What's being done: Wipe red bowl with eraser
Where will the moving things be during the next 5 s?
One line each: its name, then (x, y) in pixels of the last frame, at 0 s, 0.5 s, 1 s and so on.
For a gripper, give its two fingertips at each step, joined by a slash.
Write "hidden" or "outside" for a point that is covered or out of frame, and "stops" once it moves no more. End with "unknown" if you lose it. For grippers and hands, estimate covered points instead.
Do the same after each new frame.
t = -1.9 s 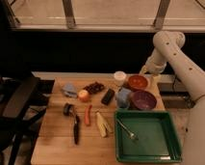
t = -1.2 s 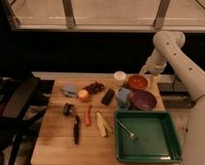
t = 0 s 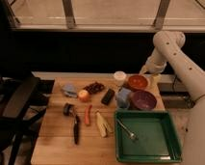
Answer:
robot's right gripper: (151, 90)/(140, 77) (147, 86)/(133, 75) (141, 87)/(125, 77) (140, 86)/(124, 78) (125, 86)/(108, 80) (111, 89)/(94, 85) (108, 95)/(92, 90) (109, 96)/(93, 90) (109, 98)/(94, 94) (111, 100)/(97, 96) (114, 102)/(101, 97)

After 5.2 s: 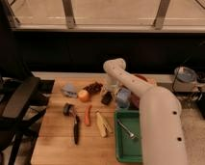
black eraser: (108, 97) (108, 92) (109, 86) (119, 78) (128, 70) (132, 72) (136, 75) (138, 79) (138, 80) (139, 82) (139, 82)
robot's right gripper: (114, 102)/(101, 97) (108, 97)/(105, 96) (110, 87)/(109, 86) (126, 73)/(125, 73) (130, 72)/(129, 71) (133, 75)/(132, 74) (137, 76)/(137, 75) (140, 79)/(140, 78) (140, 80)/(139, 79) (138, 84)/(137, 83) (142, 83)/(141, 82)

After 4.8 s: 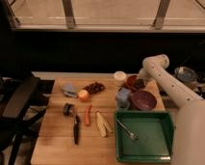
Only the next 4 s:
black eraser: (139, 83) (138, 81) (135, 81) (137, 80) (138, 79) (140, 80) (142, 80) (137, 79) (139, 81)
robot's right gripper: (141, 83)/(140, 82) (140, 81)/(140, 80) (137, 81)/(136, 81) (142, 83)/(141, 82) (140, 78)/(139, 78) (138, 81)/(137, 80) (143, 81)/(142, 80) (139, 77)/(138, 77) (140, 81)/(139, 80)

